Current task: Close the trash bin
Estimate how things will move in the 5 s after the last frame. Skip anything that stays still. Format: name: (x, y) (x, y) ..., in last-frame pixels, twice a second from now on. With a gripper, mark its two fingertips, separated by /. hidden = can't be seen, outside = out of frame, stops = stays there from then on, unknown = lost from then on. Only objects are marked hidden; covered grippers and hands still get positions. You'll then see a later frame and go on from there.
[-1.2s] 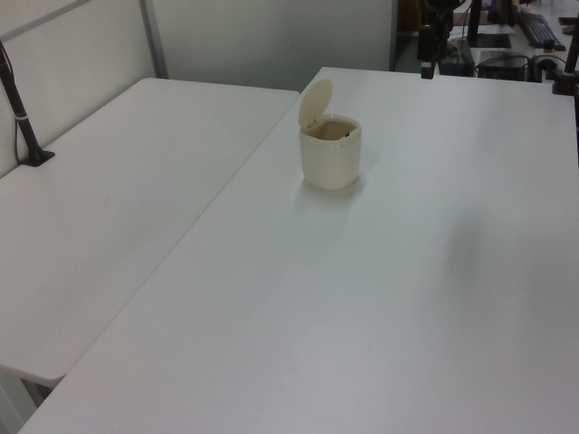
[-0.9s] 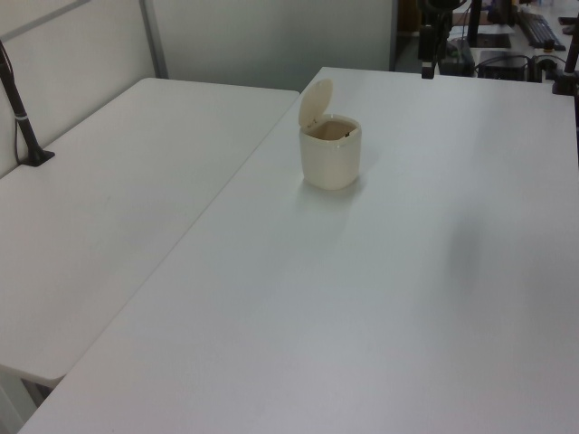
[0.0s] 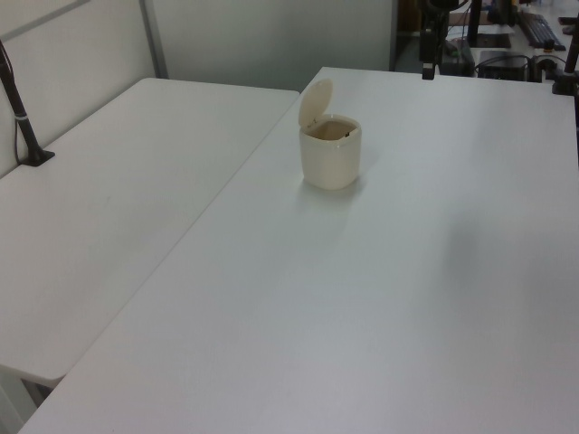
cream trash bin lid: (316, 103) (316, 103) (316, 103) (316, 103) (316, 103) (317, 104) (322, 113) (328, 124) stops
gripper: (436, 63)/(428, 79) (419, 80)/(419, 80) (375, 82)/(375, 82) (340, 68)/(340, 68) (324, 62)/(324, 62) (316, 70)/(316, 70) (327, 100)/(327, 100) (344, 124)/(343, 124) (347, 130)/(347, 130) (347, 130)/(346, 130) (354, 108)/(354, 108)

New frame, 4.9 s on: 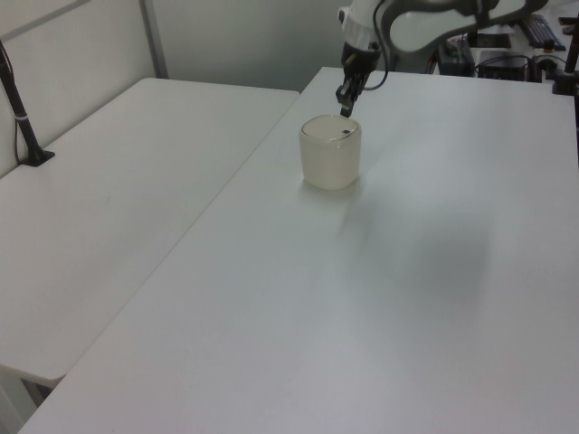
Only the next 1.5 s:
gripper: (346, 115)/(346, 115) (385, 91)/(384, 92) (415, 77)/(413, 81) (418, 72)/(409, 86)

